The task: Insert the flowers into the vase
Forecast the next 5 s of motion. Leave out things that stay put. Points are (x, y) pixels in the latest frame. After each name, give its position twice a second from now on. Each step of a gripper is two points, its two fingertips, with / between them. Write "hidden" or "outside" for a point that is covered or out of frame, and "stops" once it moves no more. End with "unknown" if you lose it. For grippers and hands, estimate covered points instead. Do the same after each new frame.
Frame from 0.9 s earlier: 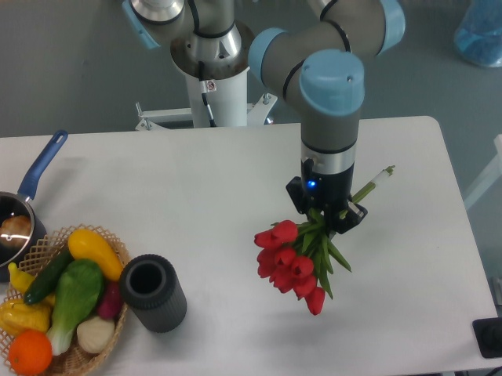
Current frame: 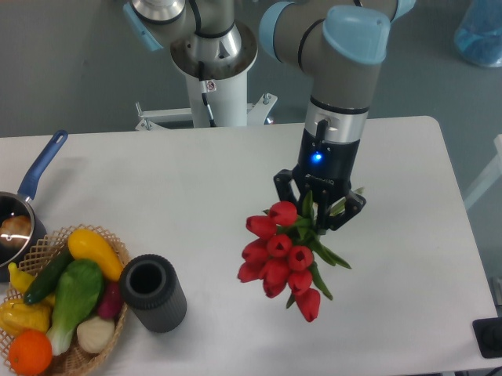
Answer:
red tulip bouquet: (290, 251) (230, 236) (169, 229) (133, 223) (121, 220) (115, 234) (110, 249) (108, 259) (109, 271) (107, 278) (110, 277)
gripper: (308, 240)/(308, 240) (231, 250)/(231, 250) (172, 245)/(172, 245) (132, 234)/(132, 234) (124, 240)/(124, 240) (115, 253)/(115, 253) (113, 262)/(113, 262) (111, 269)/(111, 269) (117, 280)/(117, 280) (114, 282)/(114, 282) (121, 281)/(120, 279)

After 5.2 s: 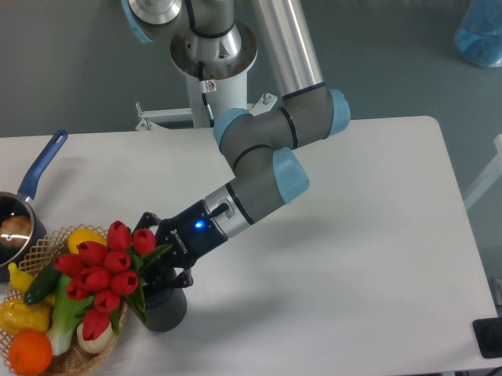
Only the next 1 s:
red tulip bouquet: (111, 277) (129, 271) (129, 269)
gripper: (123, 283)/(120, 277) (152, 301)/(128, 255) (208, 291)/(176, 249)

